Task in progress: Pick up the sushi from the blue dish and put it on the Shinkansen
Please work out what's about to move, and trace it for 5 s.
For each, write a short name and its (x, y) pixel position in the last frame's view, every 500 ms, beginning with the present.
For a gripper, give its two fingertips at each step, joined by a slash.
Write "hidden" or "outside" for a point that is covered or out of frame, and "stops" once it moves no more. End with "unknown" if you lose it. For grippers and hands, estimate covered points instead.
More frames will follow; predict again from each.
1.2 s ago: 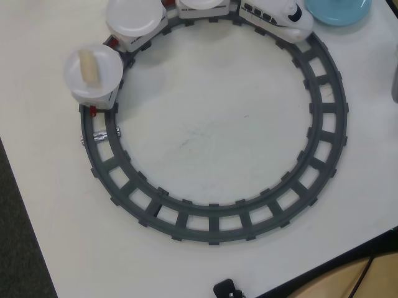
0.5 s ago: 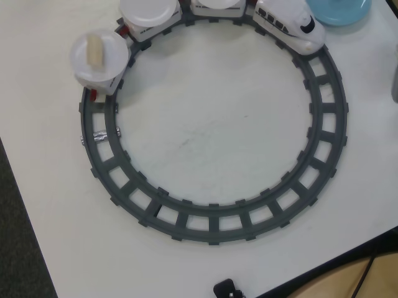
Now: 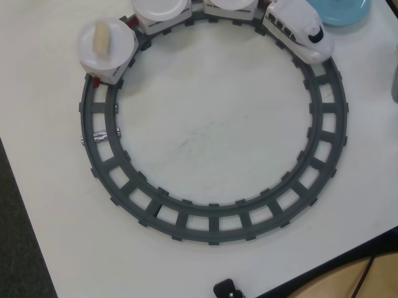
orange salmon sushi: hidden hidden hidden (283, 1) (289, 1) (297, 4) (305, 8) (315, 15) (324, 25) (331, 36) (338, 47)
cream-colored sushi: (102, 39) (110, 29) (118, 19) (127, 10) (136, 5) (145, 2) (156, 1) hidden hidden hidden hidden
white Shinkansen toy locomotive: (298, 30) (306, 38) (313, 46) (320, 55) (325, 66) (329, 79) (332, 91) (334, 103) (334, 115) (333, 127) (330, 138)
train car with white plate: (231, 4) (243, 5) (254, 6) (266, 9) (277, 13) (288, 18) (297, 24) (306, 31) (315, 40) (321, 50) (327, 60)
train car with white plate: (162, 7) (173, 6) (185, 4) (196, 3) (208, 2) (220, 2) (232, 3) (243, 4) (255, 6) (266, 9) (276, 12)
train car with white plate: (108, 49) (115, 40) (123, 30) (131, 23) (141, 17) (151, 12) (163, 8) (174, 5) (186, 4) (197, 3) (209, 2)

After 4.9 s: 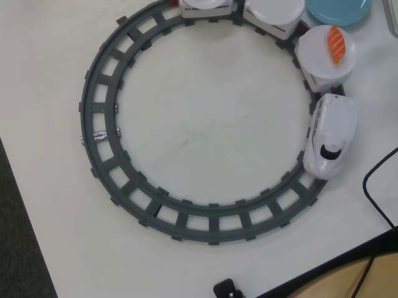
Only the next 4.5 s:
red and white octopus sushi: hidden (366, 29) (355, 34) (344, 39) (333, 44) (334, 50) (335, 56) (339, 67) (343, 79) (348, 92)
orange salmon sushi: (336, 45) (343, 57) (345, 70) (348, 84) (350, 97) (349, 110) (349, 123) (345, 135) (340, 147) (336, 160)
cream-colored sushi: hidden hidden hidden hidden hidden hidden (287, 1) (293, 5) (302, 12) (311, 18)
white Shinkansen toy locomotive: (331, 136) (327, 148) (321, 158) (314, 169) (308, 179) (298, 188) (289, 197) (278, 204) (266, 209) (254, 214)
train car with white plate: (326, 58) (331, 69) (334, 81) (336, 92) (339, 104) (338, 116) (336, 128) (333, 140) (328, 151) (323, 162)
train car with white plate: (274, 11) (285, 16) (294, 23) (303, 30) (312, 37) (318, 47) (325, 57) (330, 67) (334, 79) (338, 90)
train car with white plate: (206, 2) (218, 2) (229, 3) (241, 4) (252, 5) (263, 8) (274, 11) (284, 16) (293, 22) (303, 28)
white robot gripper: outside (361, 28)/(366, 37) (351, 33)/(356, 42) (341, 37)/(346, 48) (331, 42)/(336, 53) (333, 43)/(339, 58) (335, 44)/(342, 63) outside outside outside

